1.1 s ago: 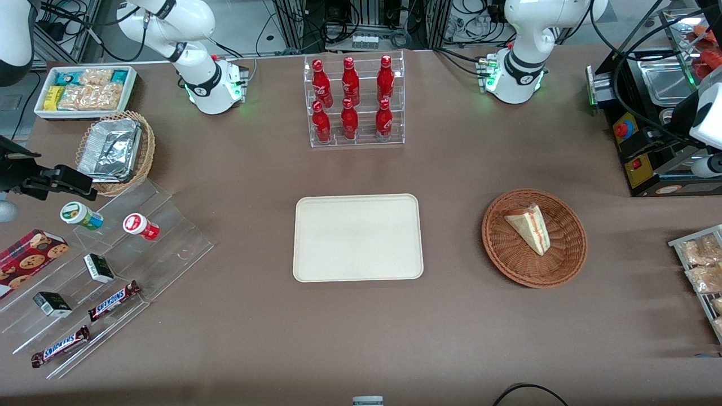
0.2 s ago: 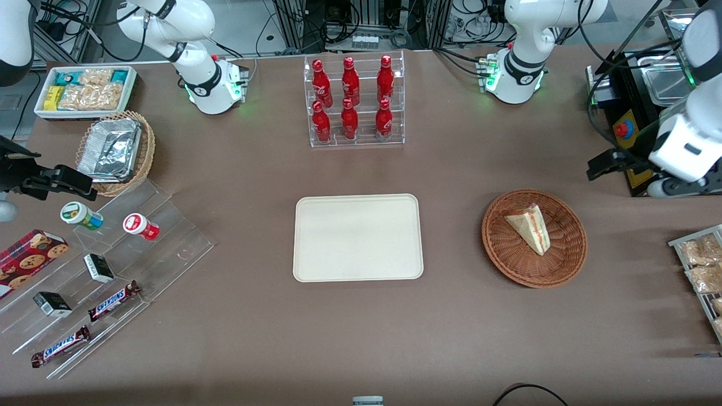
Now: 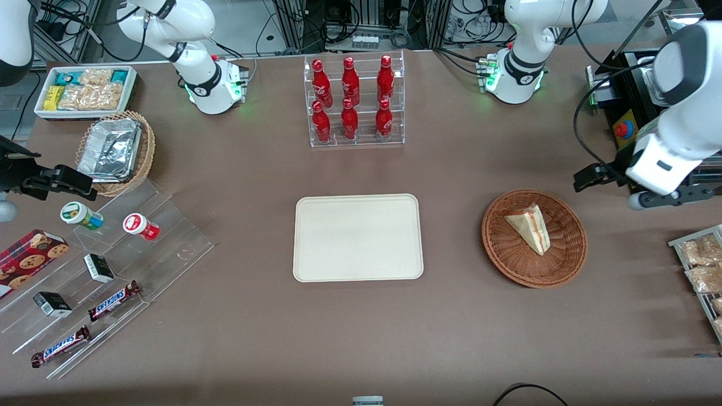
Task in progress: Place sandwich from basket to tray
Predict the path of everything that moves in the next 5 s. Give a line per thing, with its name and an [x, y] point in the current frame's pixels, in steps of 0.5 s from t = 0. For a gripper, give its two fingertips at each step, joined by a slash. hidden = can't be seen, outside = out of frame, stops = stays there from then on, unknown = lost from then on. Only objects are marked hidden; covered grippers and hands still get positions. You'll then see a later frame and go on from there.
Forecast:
wrapped triangular sandwich: [530, 228] [530, 228] [530, 228] [530, 228] [530, 228] [530, 230] [518, 231] [489, 232] [435, 235] [399, 241] [385, 244]
gripper: [577, 188]/[615, 183] [548, 208]/[578, 196] [532, 217]/[559, 203] [525, 221]/[550, 206] [518, 222]/[541, 209] [523, 221]/[532, 215] [525, 222]/[530, 220] [485, 209]/[491, 207] [430, 212]/[435, 212] [393, 222]/[398, 222] [379, 231]/[384, 231]

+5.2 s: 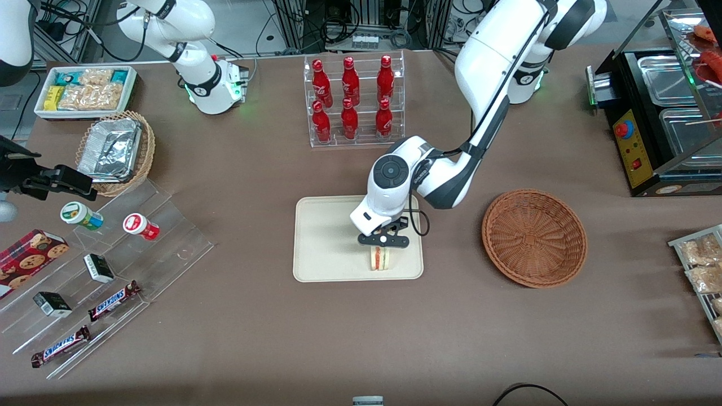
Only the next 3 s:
gripper: [379, 232]/[384, 232] [365, 226]/[386, 228] [360, 232]/[391, 235] [388, 249]/[423, 247] [449, 263]/[486, 261] [519, 243]/[560, 239] [576, 177]/[622, 172]

